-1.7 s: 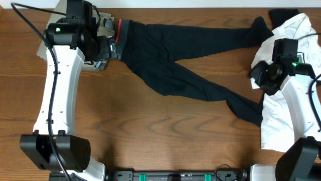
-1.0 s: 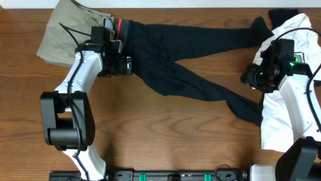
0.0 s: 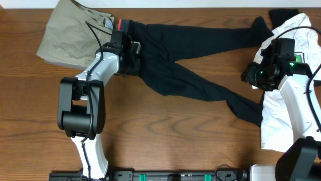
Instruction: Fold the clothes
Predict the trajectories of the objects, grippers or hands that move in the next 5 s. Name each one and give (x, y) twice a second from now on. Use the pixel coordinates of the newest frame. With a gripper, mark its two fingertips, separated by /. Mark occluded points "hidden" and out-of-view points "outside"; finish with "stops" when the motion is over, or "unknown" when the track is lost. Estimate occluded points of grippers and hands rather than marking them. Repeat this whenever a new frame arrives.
black leggings with red-trimmed waistband: (185, 61) (185, 61) (185, 61) (184, 62) (184, 62) (184, 62) (184, 62) (184, 62) (183, 64) (181, 67) (179, 69)
robot's left gripper: (136, 69)/(138, 69) (129, 78)/(129, 78) (130, 63)/(138, 64) (136, 71)/(137, 71) (132, 87)/(133, 87) (124, 82)/(128, 82) (125, 75)/(136, 75) (129, 71)/(137, 71) (133, 78)/(133, 78) (124, 89)/(125, 89) (110, 93)/(129, 92)

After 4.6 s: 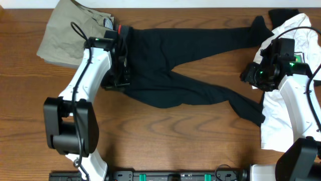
black leggings with red-trimmed waistband: (181, 67) (179, 69) (177, 70) (176, 72) (176, 72) (176, 72) (177, 72) stops
robot's left gripper: (122, 91)/(123, 91) (109, 92)/(129, 90) (103, 95)/(119, 91) (100, 97)/(114, 92) (98, 91)/(112, 86) (99, 92)/(105, 90) (121, 88)/(126, 87) (129, 92)/(133, 92) (121, 95)/(126, 94) (127, 95)/(131, 93) (129, 99)/(133, 98)

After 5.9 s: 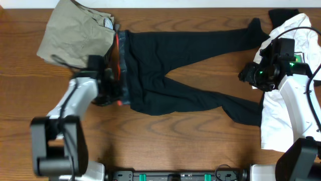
black leggings with red-trimmed waistband: (177, 72) (175, 72) (175, 72) (175, 72) (171, 73) (167, 75) (165, 76) stops
robot's left gripper: (115, 98)/(116, 97) (92, 96)/(92, 96) (109, 89)/(114, 87) (124, 94)/(125, 94) (109, 93)/(110, 93) (97, 94)/(97, 94) (97, 94)/(97, 94) (97, 93)/(97, 93) (96, 91)/(97, 91) stops
robot's right gripper: (240, 75)/(253, 81) (238, 85)/(253, 91) (240, 89)/(257, 95) (240, 88)/(257, 94) (240, 88)/(257, 95) (240, 101)/(257, 108) (242, 108)/(258, 117) (236, 110)/(252, 117) (223, 112)/(241, 114) (215, 116)/(235, 116) (226, 118)/(233, 117)

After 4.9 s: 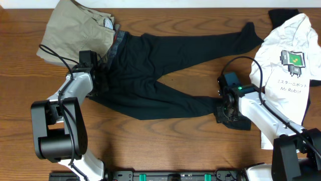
black leggings with red-trimmed waistband: (165, 76) (164, 72) (163, 70) (163, 70) (163, 69) (164, 70) (164, 70) (164, 71) (164, 71) (165, 69) (165, 65)
robot's right gripper: (221, 119)/(234, 117) (229, 104)/(229, 104) (233, 88)/(233, 88) (228, 84)/(228, 84) (225, 78)/(239, 80) (233, 100)/(246, 102) (235, 101)/(245, 101) (235, 102)/(235, 102) (241, 90)/(241, 90) (244, 89)/(244, 89) (250, 73)/(250, 73)

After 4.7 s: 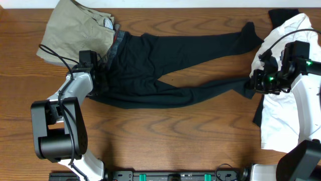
robot's left gripper: (96, 89)/(97, 89) (96, 89)/(97, 89) (96, 89)/(97, 89) (96, 89)/(97, 89) (96, 89)/(97, 89) (97, 101)/(98, 101) (97, 94)/(99, 93) (96, 87)/(99, 87) (98, 91)/(101, 91) (97, 98)/(103, 97) (89, 105)/(99, 100)
robot's right gripper: (246, 84)/(246, 84) (258, 63)/(258, 63) (264, 68)/(264, 68) (259, 78)/(267, 78) (245, 80)/(253, 81) (240, 82)/(250, 83) (242, 82)/(252, 84) (247, 93)/(262, 99) (250, 91)/(261, 96) (249, 91)/(257, 95) (248, 91)/(257, 95)

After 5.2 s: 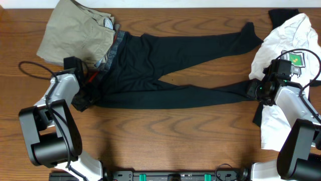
black leggings with red-trimmed waistband: (164, 71) (164, 71) (164, 71) (164, 72) (165, 77) (167, 82) (168, 85) (166, 80) (164, 76) (163, 73) (167, 69)
robot's left gripper: (86, 107)/(95, 100) (88, 97)/(94, 90) (93, 93)/(93, 92) (93, 93)/(93, 93) (89, 92)/(89, 92) (80, 94)/(80, 94) (72, 108)/(73, 108) (74, 97)/(74, 97) (89, 79)/(90, 78) (93, 74)/(93, 74) (92, 73)/(92, 72)
robot's right gripper: (248, 91)/(257, 95) (248, 93)/(257, 97) (248, 96)/(253, 100) (253, 100)/(253, 100) (265, 104)/(265, 104) (290, 103)/(290, 103) (294, 105)/(294, 105) (286, 73)/(286, 73) (265, 49)/(265, 49) (257, 39)/(257, 39) (258, 23)/(258, 23)

